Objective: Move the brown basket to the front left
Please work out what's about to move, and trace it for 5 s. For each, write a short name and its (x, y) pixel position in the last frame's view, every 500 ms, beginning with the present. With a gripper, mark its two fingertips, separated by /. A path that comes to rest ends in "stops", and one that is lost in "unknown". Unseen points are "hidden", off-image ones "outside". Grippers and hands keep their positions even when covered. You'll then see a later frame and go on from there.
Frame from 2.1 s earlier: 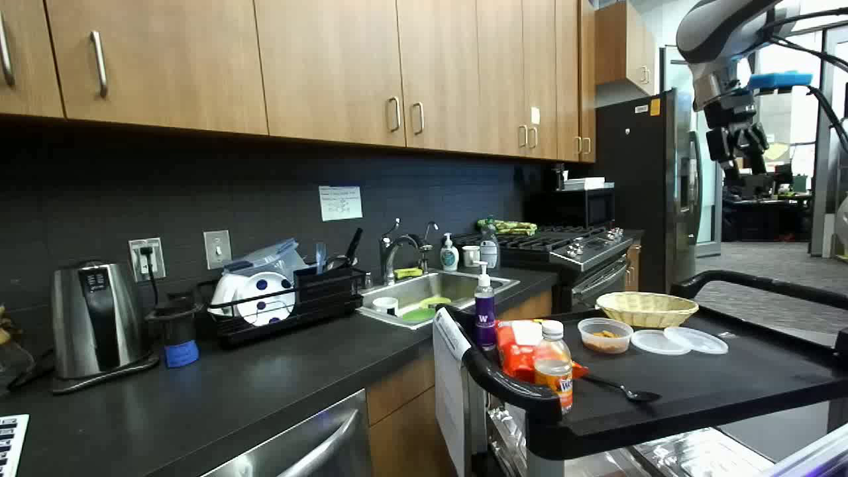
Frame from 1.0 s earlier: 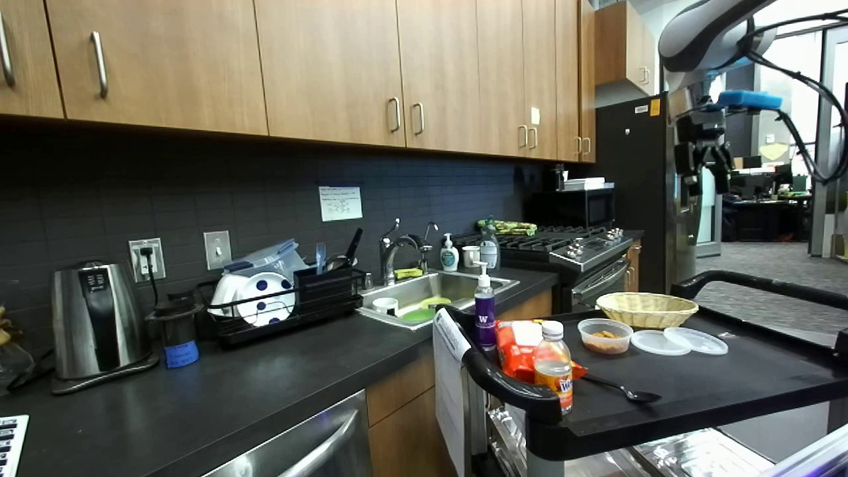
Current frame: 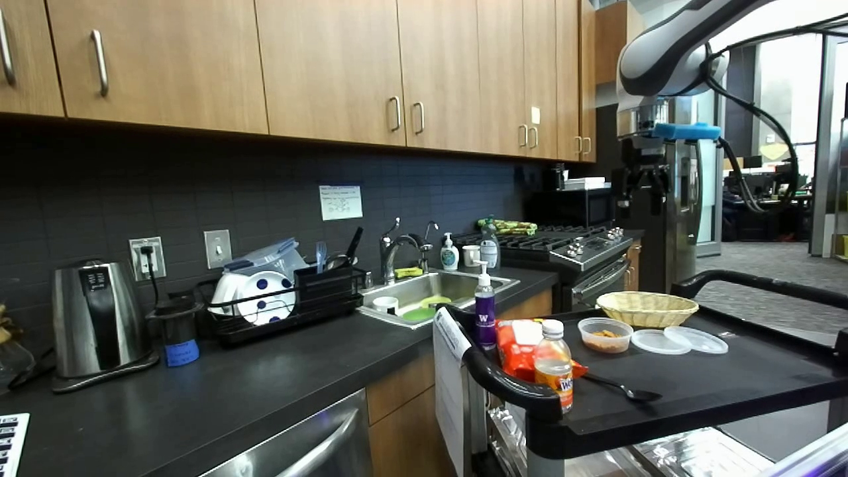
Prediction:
gripper: (655, 217)/(628, 221) (655, 217)/(628, 221) (646, 216)/(620, 220) (641, 231)/(615, 235) (647, 242)/(619, 247) (654, 255)/(623, 259) (646, 265)/(616, 269) (632, 276)/(603, 281) (620, 286)/(594, 294) (615, 301)/(589, 309) (611, 306)/(593, 311)

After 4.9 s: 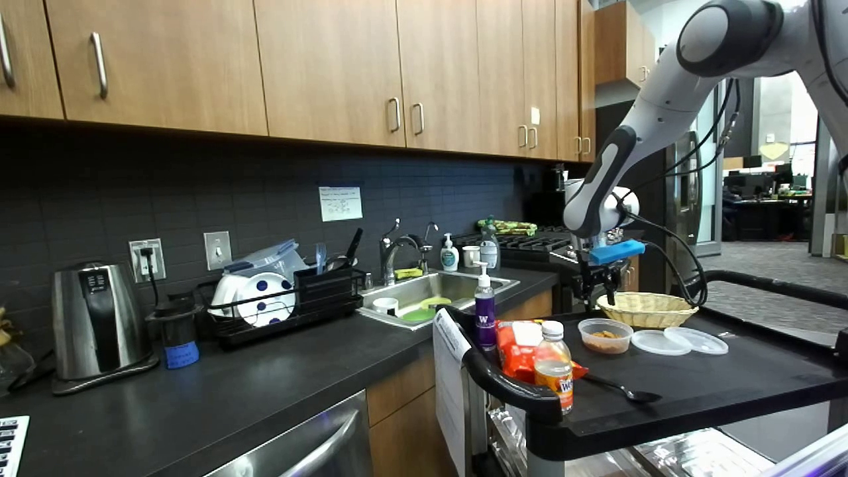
brown woven basket: (647, 309) (649, 309) (652, 309) (658, 306) (665, 301) (683, 283) (688, 280) (688, 289) (700, 298) (701, 310) (703, 330)
gripper: (611, 305)/(590, 312) (611, 310)/(605, 312) (613, 309)/(610, 310) (621, 291)/(617, 293) (632, 274)/(628, 277) (646, 259)/(643, 262) (649, 255)/(646, 259) (647, 262)/(644, 265) (658, 268)/(655, 272) (660, 280)/(657, 285) (663, 301)/(660, 305)

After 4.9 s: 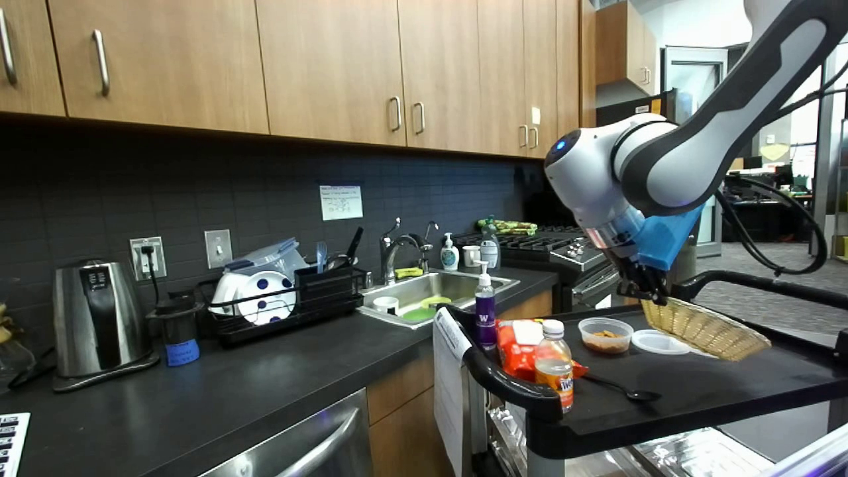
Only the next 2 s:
brown woven basket: (704, 329) (695, 341) (687, 353) (680, 364) (679, 364)
gripper: (662, 298)/(660, 302) (651, 321)/(649, 326) (643, 344)/(639, 351) (644, 349)/(627, 374) (634, 322)/(604, 347)

